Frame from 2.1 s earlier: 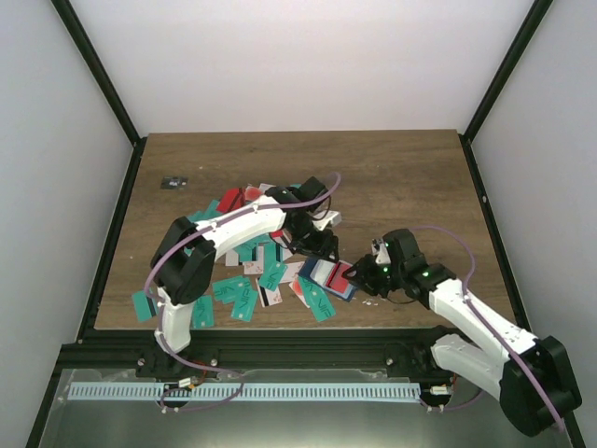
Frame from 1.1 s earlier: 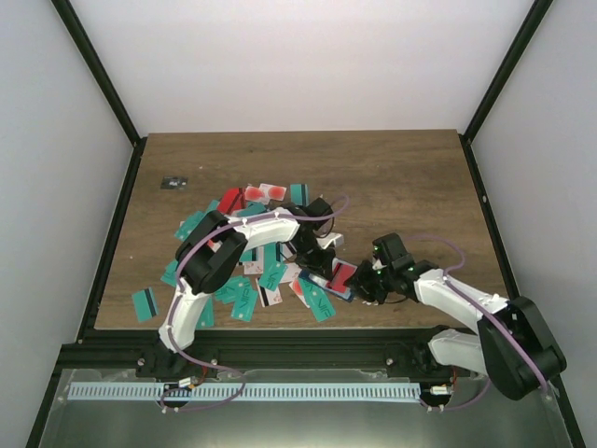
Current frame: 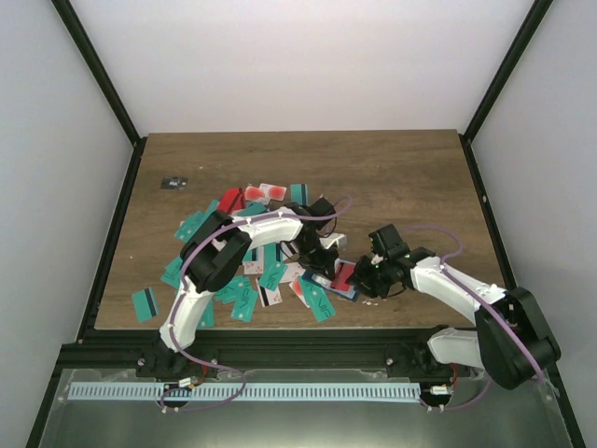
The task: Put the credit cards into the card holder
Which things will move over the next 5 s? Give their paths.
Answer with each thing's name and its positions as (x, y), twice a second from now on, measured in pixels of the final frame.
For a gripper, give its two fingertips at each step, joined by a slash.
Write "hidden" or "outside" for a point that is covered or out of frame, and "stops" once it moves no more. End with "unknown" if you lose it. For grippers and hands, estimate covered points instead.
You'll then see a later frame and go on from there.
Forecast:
blue card holder: (332, 279) (332, 279) (335, 280) (343, 281) (349, 280) stops
red card with black stripe: (343, 275) (344, 275) (346, 276) (352, 276) (355, 276) hidden hidden hidden hidden hidden hidden
teal VIP card: (244, 304) (244, 304) (244, 304) (244, 304) (244, 304) (244, 304) (244, 304) (244, 304) (251, 312) (256, 320) (255, 323)
robot's left gripper: (332, 278)/(332, 278) (332, 278)/(332, 278) (332, 278)/(332, 278) (345, 281)/(345, 281) (346, 273)/(346, 273) (324, 247)/(326, 247) (263, 251)/(273, 249) (239, 277)/(257, 275) (247, 294)/(265, 293) (253, 306)/(273, 303) (246, 307)/(265, 304)
robot's right gripper: (346, 282)/(354, 288) (346, 281)/(354, 287) (344, 278)/(352, 283) (346, 276)/(355, 282) (347, 274)/(355, 279) (334, 263)/(346, 269) (296, 242)/(314, 248) (314, 274)/(331, 279) (319, 280)/(336, 285) (320, 289)/(337, 294) (291, 313)/(306, 316)

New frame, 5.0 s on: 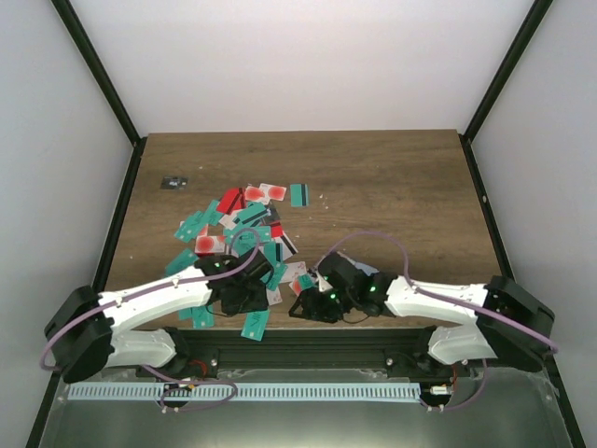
teal VIP card: (255, 323) (255, 323) (255, 323) (255, 323) (254, 323) (254, 318) (264, 287) (300, 235) (323, 218) (327, 216) (328, 214)
robot's left gripper: (246, 306)/(265, 304) (234, 304)/(253, 303) (229, 304)/(248, 306) (226, 307)/(245, 310) (226, 308)/(244, 313) (227, 306)/(246, 310) (228, 280)/(251, 284) (240, 255)/(264, 256) (272, 235)/(292, 234) (292, 209)/(302, 206) (312, 210)/(316, 209)
robot's right gripper: (290, 314)/(305, 317) (260, 328)/(276, 332) (254, 334)/(269, 339) (249, 331)/(260, 337) (253, 333)/(256, 335) (252, 334)/(253, 335) (262, 299)/(263, 299) (300, 246)/(300, 246) (322, 233)/(323, 233) (338, 226)/(339, 226) (331, 228)/(331, 228)

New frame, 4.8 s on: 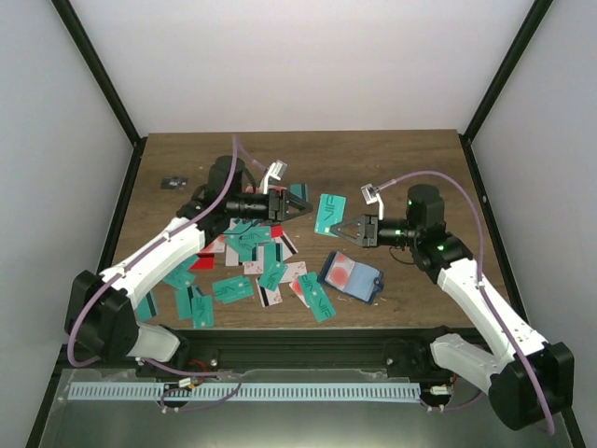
teal VIP card: (329, 215) (327, 213) (332, 225) (342, 250) (343, 263) (344, 274) (348, 274) (351, 274) (354, 273) (356, 270) (358, 269)
robot's left gripper: (307, 210)/(312, 208) (323, 213)/(324, 213) (325, 221)/(325, 221) (345, 252)/(345, 252) (340, 267)/(340, 267) (343, 274)/(343, 274) (348, 274)/(348, 274) (351, 273)/(351, 273) (355, 272)/(355, 272) (356, 266)/(356, 266) (356, 266)/(356, 266)
robot's right gripper: (332, 229)/(332, 229) (329, 227)/(329, 227) (335, 231)/(349, 237) (374, 273)/(392, 285) (376, 288)/(388, 298) (373, 292)/(383, 300) (370, 292)/(378, 298) (369, 291)/(375, 295) stops

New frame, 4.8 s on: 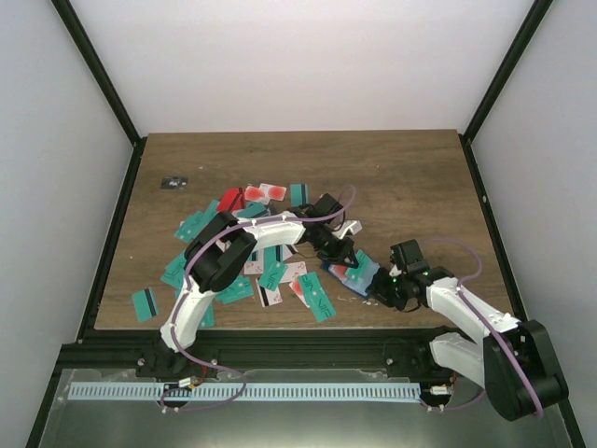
blue card holder: (354, 273) (354, 274) (354, 274) (354, 276) (352, 278) (345, 275) (339, 272) (336, 270) (335, 268) stops
teal VIP card: (357, 268) (359, 271) (361, 273) (361, 274) (360, 277) (352, 276) (346, 273) (344, 272) (345, 269) stops
robot's left gripper: (356, 265)/(356, 265) (356, 270)/(356, 270) (359, 272)/(359, 272) (361, 274)/(361, 274) (357, 276)/(363, 276) (347, 271)/(364, 273) (335, 265)/(359, 271) (335, 260)/(350, 265) (328, 267)/(342, 271) (332, 266)/(343, 268) (334, 264)/(336, 264)
robot's right gripper: (367, 290)/(373, 294) (366, 290)/(372, 294) (365, 289)/(372, 294) (364, 289)/(374, 295) (363, 278)/(377, 287) (363, 275)/(377, 284) (358, 273)/(371, 281) (349, 276)/(357, 283) (348, 275)/(356, 281) (351, 270)/(361, 276) (350, 270)/(360, 276)

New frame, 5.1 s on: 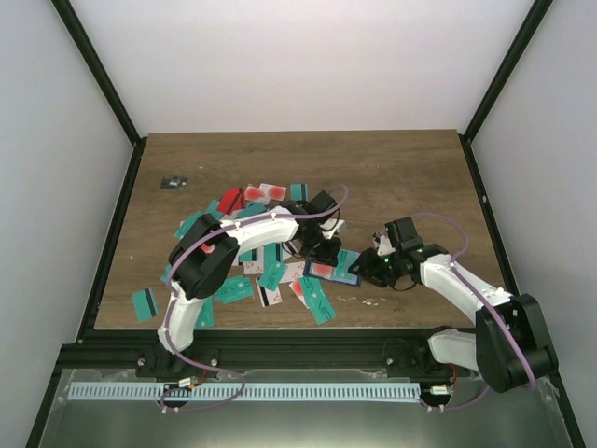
teal VIP card: (321, 307) (321, 307) (321, 307) (321, 307) (321, 307) (321, 307) (321, 307) (321, 307) (321, 307) (300, 312) (290, 315)
robot's left gripper: (335, 264)/(335, 264) (334, 269)/(334, 269) (334, 269)/(334, 269) (335, 269)/(335, 269) (331, 262)/(333, 262) (294, 232)/(296, 231) (260, 250)/(267, 249) (259, 285)/(267, 283) (280, 304)/(289, 303) (284, 308)/(292, 306) (273, 311)/(281, 310)
robot's right gripper: (349, 270)/(360, 276) (348, 269)/(358, 275) (346, 268)/(356, 275) (341, 264)/(351, 271) (338, 261)/(347, 267) (308, 243)/(319, 249) (302, 236)/(314, 240) (331, 290)/(346, 294) (319, 301)/(332, 302) (295, 312)/(307, 313) (299, 317)/(312, 318)

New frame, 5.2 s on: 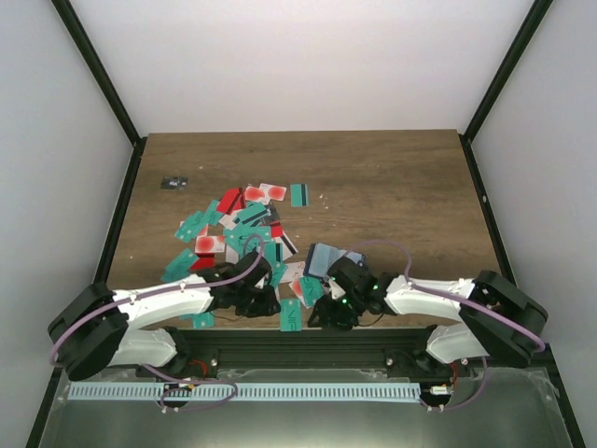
teal VIP card: (290, 315) (290, 315) (290, 315) (290, 315) (290, 315) (290, 315) (291, 317) (292, 319) (289, 310) (298, 257) (322, 221)
robot's left gripper: (272, 311)/(280, 310) (278, 296)/(286, 297) (279, 298)/(287, 300) (280, 305)/(287, 307) (284, 289)/(291, 291) (285, 292)/(293, 294) (284, 301)/(291, 303) (285, 303)/(292, 304) (283, 296)/(291, 298) (269, 222)/(288, 223) (273, 223)/(291, 221)
robot's right gripper: (308, 325)/(322, 328) (300, 336)/(314, 341) (290, 331)/(303, 338) (288, 329)/(299, 337) (288, 329)/(298, 337) (288, 329)/(299, 337) (290, 327)/(300, 335) (291, 329)/(298, 334) (291, 324)/(291, 324) (303, 260)/(304, 260) (323, 233)/(324, 233)

